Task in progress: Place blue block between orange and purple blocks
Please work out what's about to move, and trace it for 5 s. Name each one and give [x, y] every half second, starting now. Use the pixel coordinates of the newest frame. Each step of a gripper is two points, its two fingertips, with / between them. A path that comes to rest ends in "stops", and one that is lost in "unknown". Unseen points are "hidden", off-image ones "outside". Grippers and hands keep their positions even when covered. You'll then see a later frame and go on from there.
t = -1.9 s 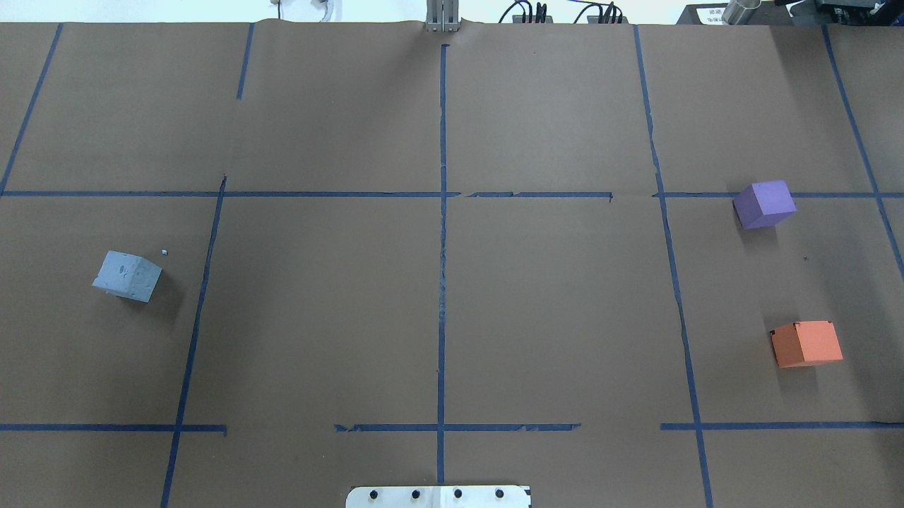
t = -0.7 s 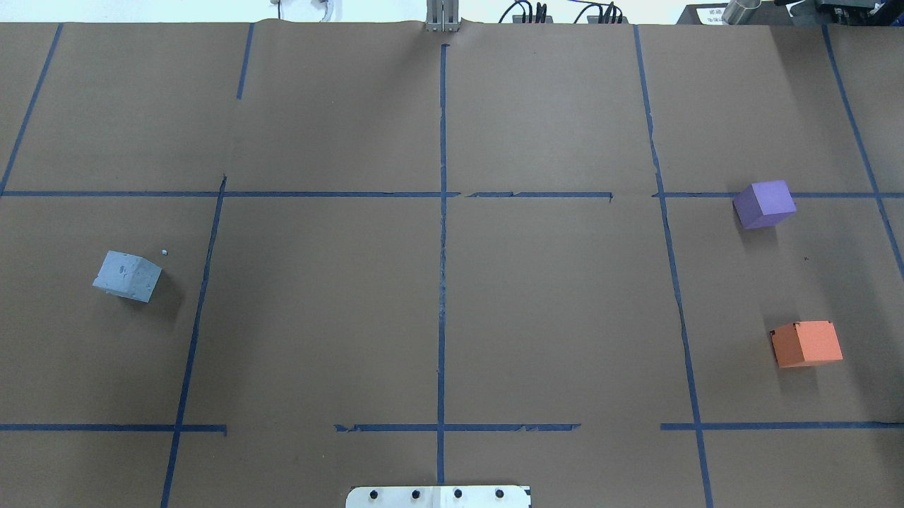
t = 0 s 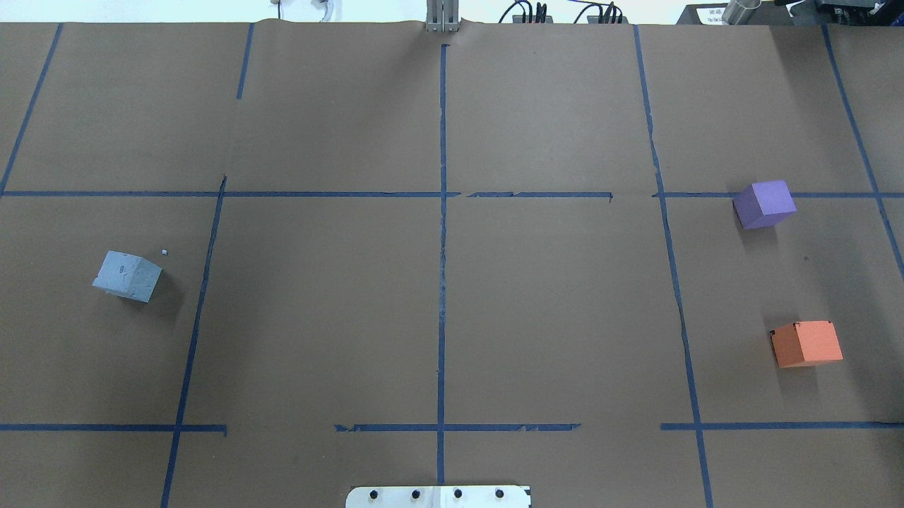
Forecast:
light blue block: [127, 277] [127, 277] [127, 277] [127, 277] [127, 277] [146, 275] [190, 270] [234, 266] [293, 267] [365, 272] [425, 274]
robot's left gripper: outside outside outside [7, 220]/[62, 227] [77, 240]/[130, 250] [102, 252]/[150, 264] [106, 261]/[150, 272] [180, 252]/[207, 252] [308, 264]/[336, 262] [372, 268]/[399, 268] [413, 265]/[440, 263]

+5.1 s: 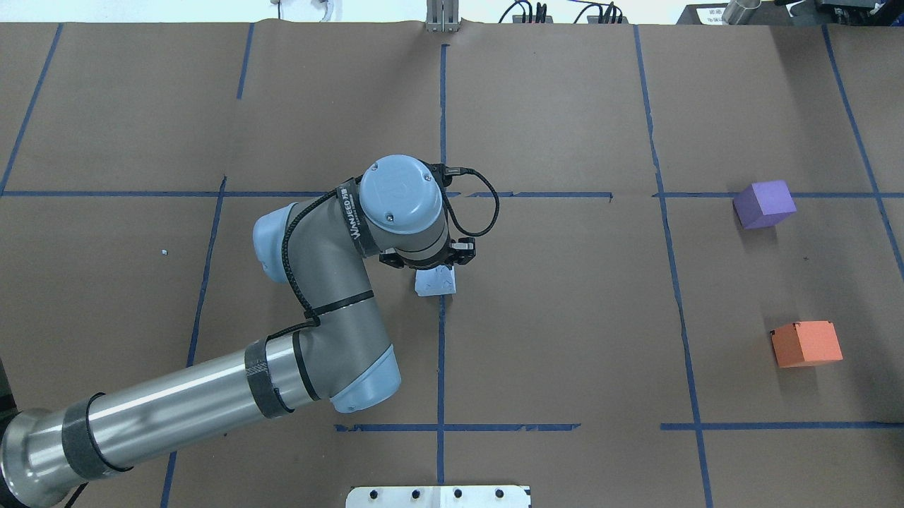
light blue block: [435, 274] [438, 275] [439, 275] [439, 275] [439, 275] [439, 275] [439, 275] [439, 275] [439, 275] [538, 253] [689, 237]
robot's left gripper: [421, 266]/[448, 265] [425, 270]/[454, 269] [416, 241]/[472, 237] [328, 202]/[387, 195] [156, 179]/[213, 186] [57, 173]/[113, 187] stops
robot's right gripper: outside outside [869, 246]/outside [683, 224]/[740, 230] [497, 246]/[555, 257] [427, 256]/[484, 265] [398, 260]/[452, 259] [408, 276]/[460, 266] [420, 280]/[454, 273] [501, 255]/[531, 250] [665, 238]/[696, 232]

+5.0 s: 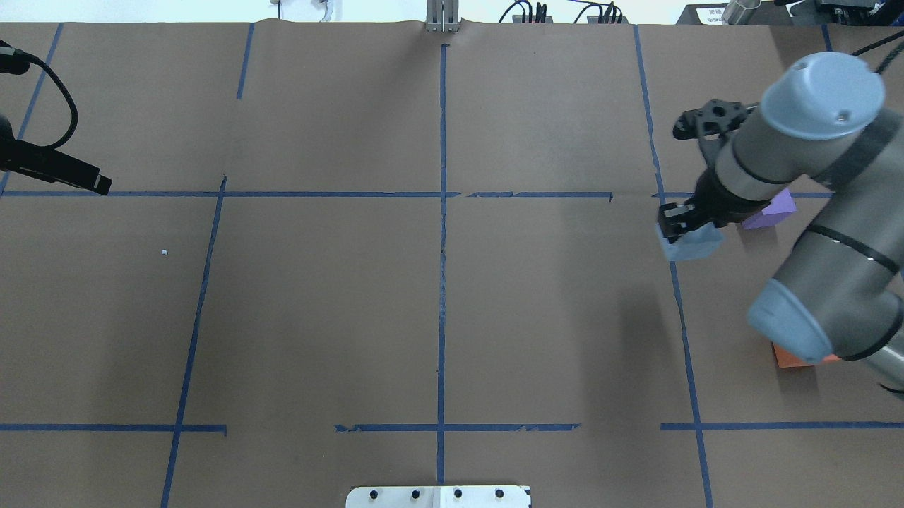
light blue block: [689, 237] [778, 248] [789, 253] [786, 254] [785, 255] [781, 262] stops
robot's left gripper: [50, 173]/[107, 187] [51, 172]/[108, 185] [53, 172]/[110, 184] [53, 171]/[110, 184] [53, 170]/[110, 182] [51, 170]/[108, 182] [51, 170]/[108, 182] [39, 173]/[98, 186] outside/[31, 180] outside outside
robot's right gripper: [665, 238]/[696, 232] [765, 248]/[797, 242] [772, 258]/[803, 253] [764, 255]/[794, 251] [764, 258]/[794, 254] [758, 260]/[796, 254] [766, 246]/[823, 238] [864, 212]/outside outside outside outside

